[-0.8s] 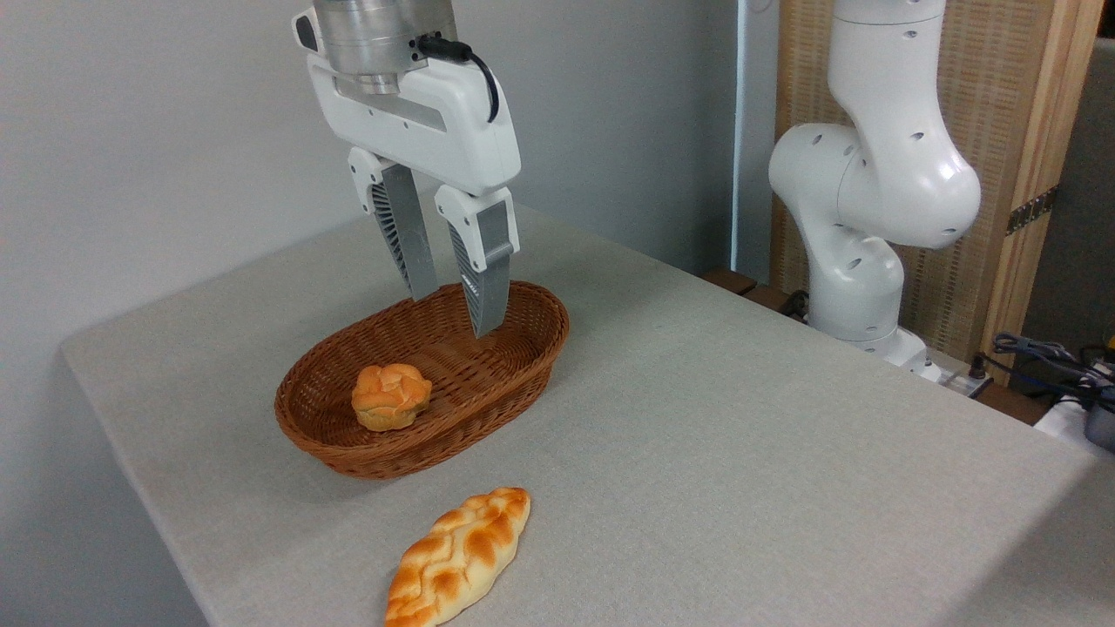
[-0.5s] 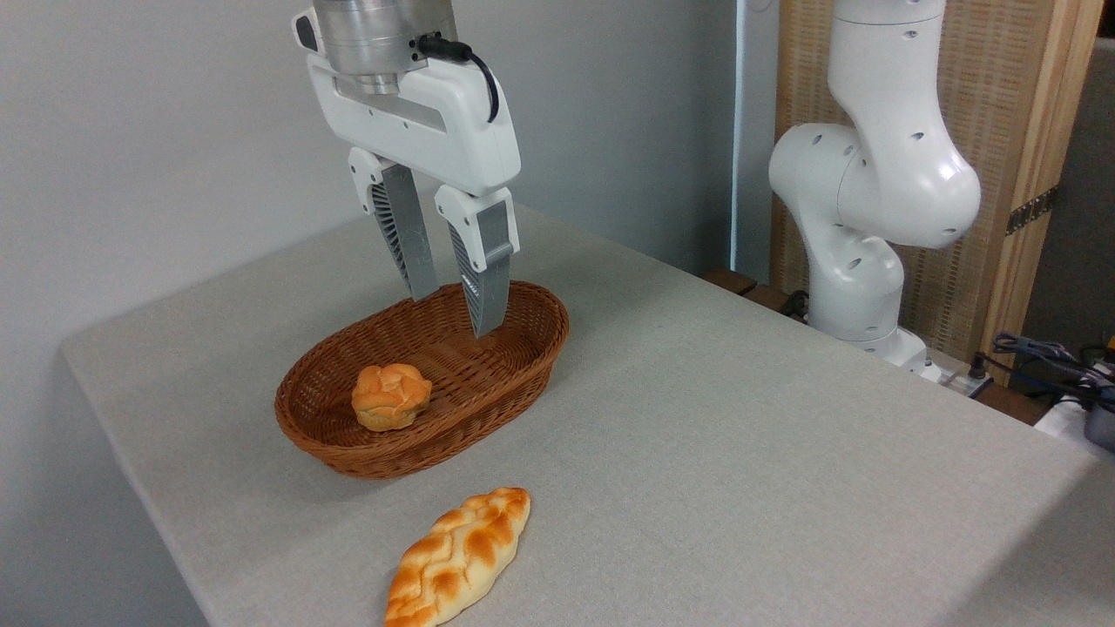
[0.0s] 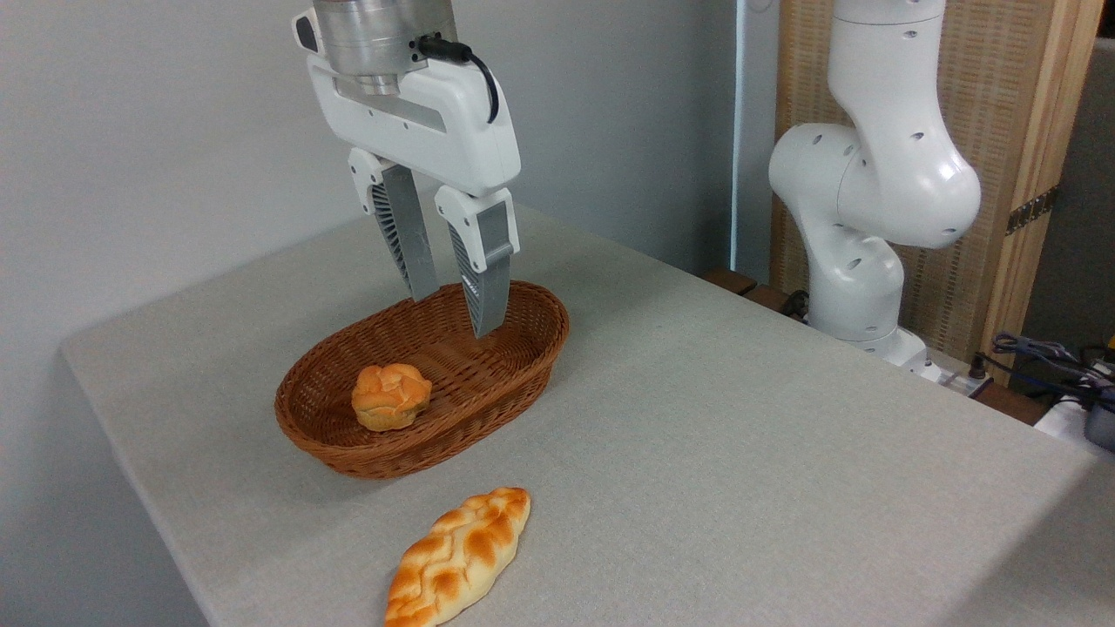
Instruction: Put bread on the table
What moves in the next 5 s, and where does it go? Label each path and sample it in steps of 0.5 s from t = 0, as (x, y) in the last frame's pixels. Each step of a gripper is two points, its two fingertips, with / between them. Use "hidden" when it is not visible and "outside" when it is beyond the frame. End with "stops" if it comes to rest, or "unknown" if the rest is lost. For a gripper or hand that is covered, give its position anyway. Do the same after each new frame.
round orange bread roll: (390, 397) (390, 397) (390, 397) (389, 398) (387, 398) (385, 399) (395, 384) (409, 364) (449, 352) (580, 481) (617, 538)
robot gripper: (420, 300)/(483, 336) (390, 312)/(437, 350) (396, 339)/(414, 381) (397, 360)/(400, 401) (393, 377)/(394, 412) (390, 390)/(388, 421) (402, 372)/(399, 401) (414, 351)/(413, 378) (451, 341)/(455, 367) (584, 465)/(585, 500) (618, 522)/(620, 561)

